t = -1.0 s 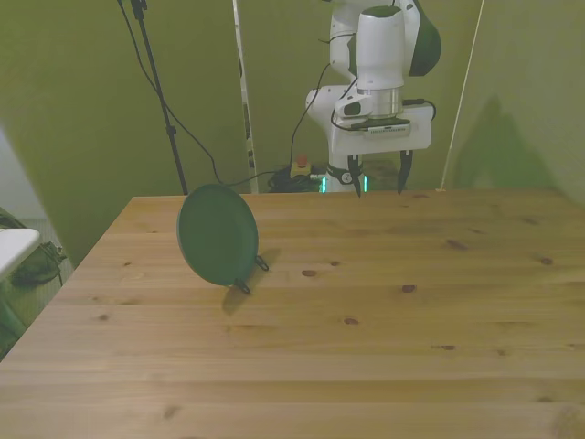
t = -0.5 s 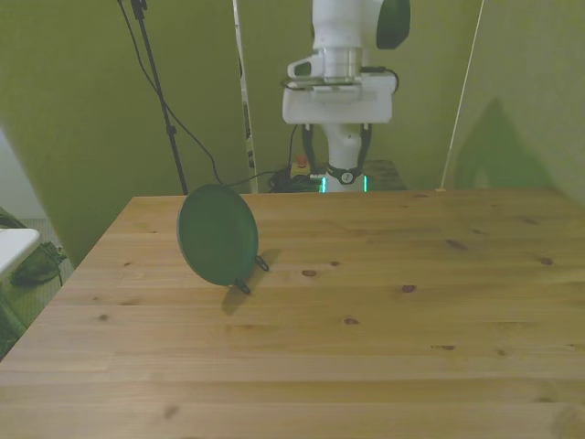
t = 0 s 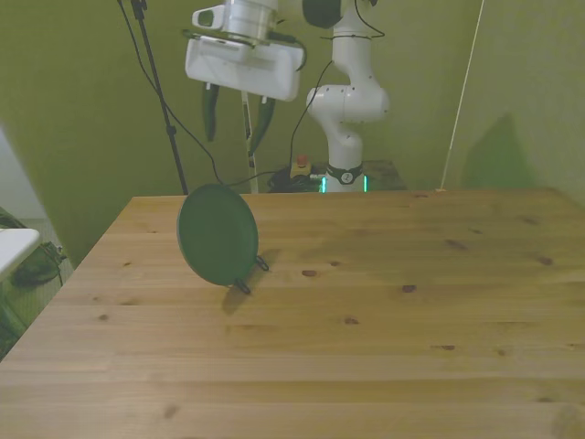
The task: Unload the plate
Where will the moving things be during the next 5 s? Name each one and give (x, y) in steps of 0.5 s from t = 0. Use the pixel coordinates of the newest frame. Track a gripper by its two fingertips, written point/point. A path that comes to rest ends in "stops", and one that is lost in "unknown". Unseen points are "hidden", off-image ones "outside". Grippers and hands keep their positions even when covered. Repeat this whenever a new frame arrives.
green plate: (218, 235) (218, 235) (218, 235) (218, 235) (218, 235) (218, 235) (220, 235) (218, 232) (223, 215) (276, 284) (296, 323)
gripper: (214, 138)/(253, 149) (190, 158)/(225, 172) (185, 180)/(220, 199) (187, 187)/(221, 206) (185, 189)/(219, 209) (189, 194)/(212, 208) (197, 199)/(201, 201) (198, 196)/(198, 196) (195, 169)/(196, 169) (245, 243)/(245, 244) (276, 324)/(276, 324)

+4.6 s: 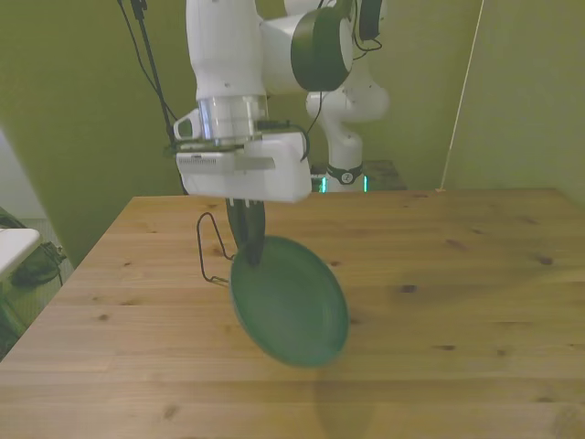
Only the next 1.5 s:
green plate: (289, 302) (297, 329) (306, 355) (313, 377)
gripper: (255, 265)/(256, 265) (273, 325)/(274, 325) (262, 327)/(265, 328) (263, 280)/(285, 283)

